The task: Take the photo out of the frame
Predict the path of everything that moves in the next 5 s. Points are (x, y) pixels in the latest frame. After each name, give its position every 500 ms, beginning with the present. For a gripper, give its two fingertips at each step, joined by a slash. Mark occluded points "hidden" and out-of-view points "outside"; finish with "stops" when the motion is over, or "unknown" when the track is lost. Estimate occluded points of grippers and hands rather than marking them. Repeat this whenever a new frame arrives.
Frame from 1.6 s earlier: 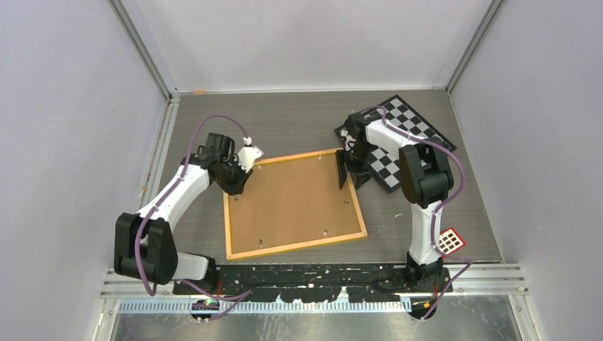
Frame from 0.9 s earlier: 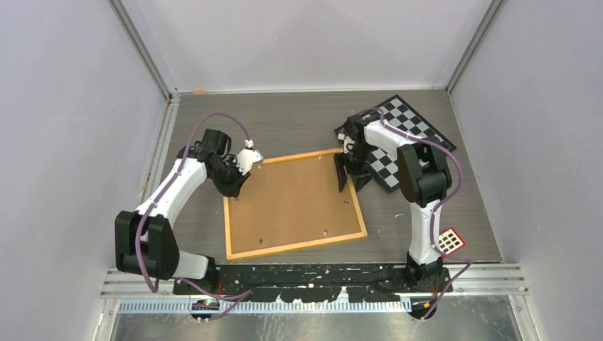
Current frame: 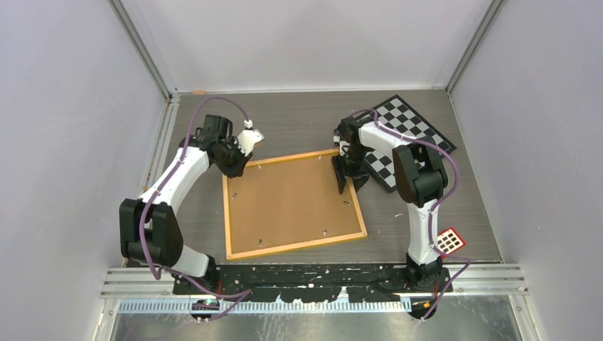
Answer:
yellow wooden picture frame: (290, 202) (290, 202) (290, 202) (290, 202) (290, 202) (290, 202) (290, 202) (290, 202) (290, 202) (287, 200) (274, 190)
brown backing board: (290, 202) (290, 202) (290, 202) (290, 202) (290, 202) (290, 202) (290, 202) (290, 202) (290, 202) (287, 200) (274, 190)
orange-handled screwdriver: (234, 170) (243, 165) (252, 159) (253, 158) (251, 159) (252, 159) (253, 158) (253, 158) (252, 160) (249, 161) (239, 159)
robot's left gripper: (239, 171)/(242, 174) (259, 158)/(261, 160) (259, 157)/(262, 160) (255, 158)/(257, 161) (252, 160)/(254, 163) (254, 160)/(257, 163) (256, 157)/(258, 160) (256, 159)/(258, 162) (256, 162)/(258, 165) (258, 165)/(261, 168) (241, 159)/(244, 161)
robot's right gripper: (341, 193)/(355, 191) (342, 192)/(354, 191) (346, 191)/(354, 190) (352, 190)/(353, 190) (351, 190)/(354, 190) (351, 190)/(354, 190) (351, 190)/(354, 190) (351, 190)/(354, 190) (351, 190)/(354, 190) (350, 190)/(353, 190) (328, 163)/(330, 161)

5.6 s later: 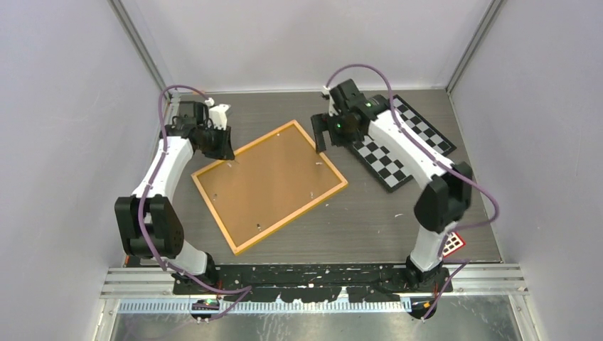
yellow wooden picture frame: (268, 184) (268, 184) (259, 176) (253, 170) (253, 170) (260, 170) (279, 171) (280, 180) (284, 191) stops
brown backing board: (268, 184) (268, 184) (259, 176) (253, 170) (253, 170) (260, 170) (279, 171) (280, 180) (284, 191) stops
robot's right gripper: (318, 152)/(343, 147) (323, 195)/(347, 194) (308, 167)/(331, 167) (302, 163)/(326, 163) (292, 183)/(316, 180) (307, 177)/(315, 176) (322, 168)/(332, 167) (323, 179)/(327, 179) (329, 179)/(331, 179) stops

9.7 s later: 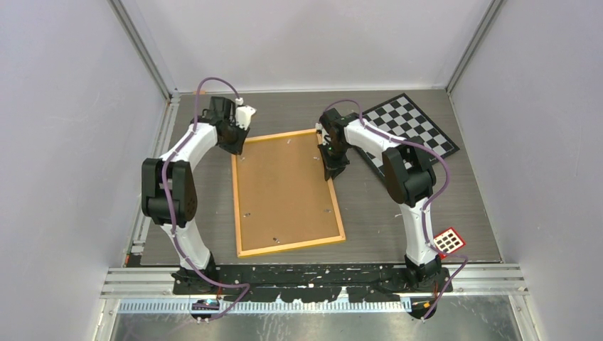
yellow wooden picture frame: (284, 191) (284, 191) (284, 191) (284, 191) (284, 191) (284, 191) (284, 191) (284, 191) (284, 191) (282, 186) (269, 164)
brown backing board: (284, 191) (284, 191) (284, 191) (284, 191) (284, 191) (284, 191) (284, 191) (284, 191) (284, 191) (282, 186) (269, 164)
orange-handled screwdriver: (236, 149) (244, 142) (256, 139) (278, 154) (286, 156) (301, 151) (347, 170) (355, 176) stops
robot's left gripper: (238, 151)/(242, 152) (245, 154)/(248, 156) (261, 139)/(264, 140) (284, 159)/(286, 159) (290, 160)/(291, 160) (280, 161)/(293, 158) (241, 151)/(263, 149) (223, 177)/(248, 173) (226, 194)/(244, 190) (232, 186)/(236, 185) (219, 161)/(223, 159)
robot's right gripper: (328, 180)/(331, 179) (327, 180)/(331, 179) (320, 165)/(336, 156) (303, 175)/(312, 159) (296, 173)/(297, 170) (308, 168)/(309, 167) (354, 189)/(354, 189) (361, 196)/(362, 196) (360, 195)/(368, 194) (356, 176)/(376, 174) (351, 136)/(376, 136)

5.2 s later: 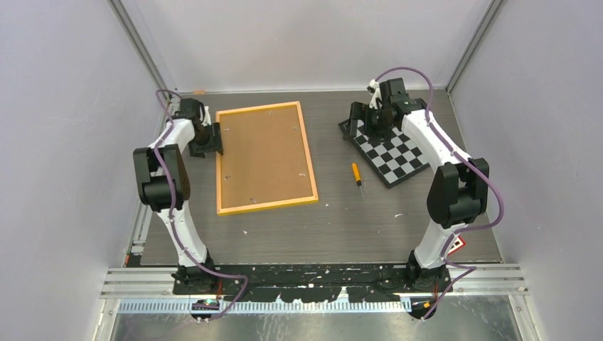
yellow wooden picture frame: (263, 157) (263, 157) (263, 157) (262, 157) (260, 156) (257, 153) (262, 145) (270, 136) (275, 127) (269, 129) (268, 134)
brown backing board: (263, 157) (263, 157) (263, 157) (262, 157) (260, 156) (257, 153) (262, 145) (270, 136) (274, 128) (269, 130) hidden
robot's left gripper: (206, 156)/(223, 153) (272, 169)/(282, 181) (289, 198)/(293, 210) (290, 202)/(290, 203) (292, 190)/(293, 192) (294, 182)/(295, 184) (279, 153)/(290, 164) (243, 115)/(270, 116) (240, 109)/(263, 97) (247, 110)/(265, 90) (246, 126)/(258, 110)
robot's right gripper: (344, 138)/(367, 142) (330, 151)/(349, 160) (330, 160)/(349, 169) (325, 167)/(343, 178) (309, 171)/(322, 184) (304, 177)/(309, 182) (306, 168)/(309, 171) (314, 150)/(319, 151) (314, 139)/(321, 137) (300, 139)/(307, 135) (291, 147)/(296, 140)

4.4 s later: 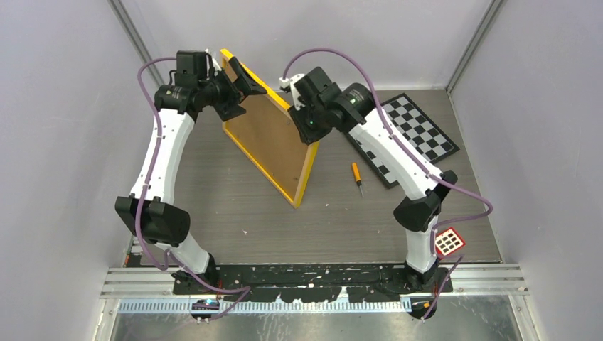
yellow wooden picture frame: (269, 128) (268, 133) (266, 138) (266, 145) (271, 161) (274, 172) (273, 174) (273, 174) (267, 175) (261, 176) (261, 176)
brown backing board: (269, 130) hidden hidden hidden hidden (274, 170) stops
photo of a building and sky: hidden hidden hidden (266, 147) (271, 161) (274, 170) (274, 171) (274, 171) stops
robot's left gripper: (246, 110)/(265, 90) (246, 125)/(261, 107) (247, 125)/(250, 120) (238, 145)/(241, 140) (241, 166)/(244, 163) (241, 175)/(244, 171) (238, 178)/(243, 172) (221, 180)/(237, 167) (226, 168)/(242, 157) (233, 147)/(249, 142) (206, 151)/(224, 137)
robot's right gripper: (304, 139)/(310, 134) (292, 146)/(297, 139) (287, 158)/(291, 150) (278, 189)/(291, 164) (300, 159)/(317, 149) (313, 167)/(332, 165) (315, 174)/(334, 174) (314, 173)/(329, 174) (305, 192)/(319, 196) (297, 218)/(313, 219) (316, 186)/(332, 185)

